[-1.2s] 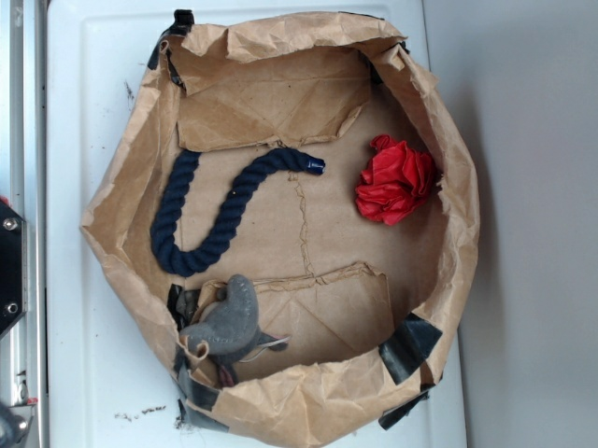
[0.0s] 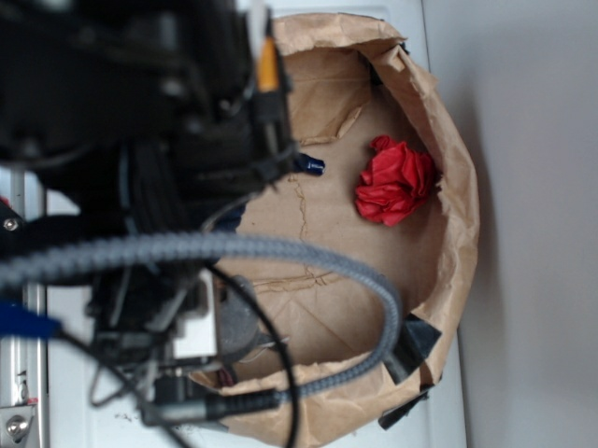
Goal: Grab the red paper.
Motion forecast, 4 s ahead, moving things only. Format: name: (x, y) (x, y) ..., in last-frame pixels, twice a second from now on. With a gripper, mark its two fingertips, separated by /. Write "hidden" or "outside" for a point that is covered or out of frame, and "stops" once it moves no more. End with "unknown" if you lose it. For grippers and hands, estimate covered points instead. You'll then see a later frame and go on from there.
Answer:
crumpled red paper: (395, 181) (395, 181) (395, 181) hidden (395, 181) hidden hidden (353, 186) (301, 200)
black robot gripper: (192, 322)/(192, 140) (262, 295)/(262, 138) (332, 269)/(332, 135) (349, 270)/(345, 135) (382, 245)/(360, 119) (396, 236)/(381, 129) (392, 226)/(384, 142) (347, 219)/(349, 160) (288, 227)/(305, 168)

